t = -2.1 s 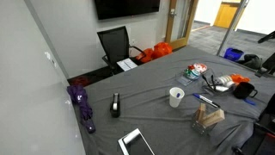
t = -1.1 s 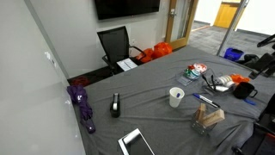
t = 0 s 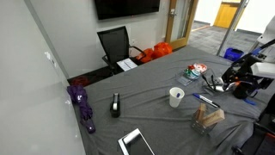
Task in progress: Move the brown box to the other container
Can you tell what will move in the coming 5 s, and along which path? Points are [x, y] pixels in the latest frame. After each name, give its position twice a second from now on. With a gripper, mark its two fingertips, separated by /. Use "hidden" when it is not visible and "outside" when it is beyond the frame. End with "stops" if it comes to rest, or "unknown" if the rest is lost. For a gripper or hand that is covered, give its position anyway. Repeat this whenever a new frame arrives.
gripper: [246, 92]/[225, 88] [239, 98]/[218, 94] [238, 101]/[217, 97] [236, 100]/[215, 96] [231, 102]/[212, 99] [232, 105]/[213, 103] [233, 109]/[215, 108] [234, 111]/[215, 112] [227, 111]/[210, 111] [227, 113]/[210, 115] [223, 116]/[212, 117]

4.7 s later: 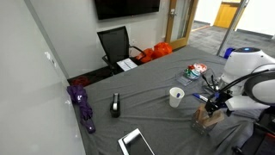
light brown box: [212, 119] [213, 119] [215, 119] [220, 118] [229, 114] [233, 107] [228, 98] [223, 90] [211, 84] [202, 80] [197, 75]
reddish brown box: [200, 113] [202, 115] [205, 116] [207, 116] stops
clear square container: [204, 122] [205, 123] [207, 123] [209, 124] stops
gripper: [226, 114]/[210, 115] [221, 116]/[213, 117] [218, 114]/[214, 114] [223, 111]/[218, 112] [233, 107]/[227, 108] [242, 100]/[236, 100] [242, 92]/[235, 91] [230, 87]/[224, 84] [216, 83]/[211, 80] [206, 76]/[202, 73] [201, 70]/[197, 67]

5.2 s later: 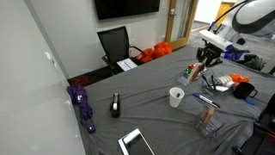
light brown box: [195, 72] [194, 72] [189, 68] [186, 67] [186, 67] [185, 66] [185, 66] [186, 69] [185, 73] [184, 73] [183, 74]
gripper: [201, 70]/[197, 67] [200, 70]/[197, 67] [194, 66]/[191, 63] [189, 65]/[188, 62] [188, 64]/[187, 62] [186, 64]/[186, 62] [185, 65]/[185, 62] [186, 67]/[186, 64] [184, 72]/[184, 69] [184, 71]/[184, 68] [182, 72]/[182, 69]

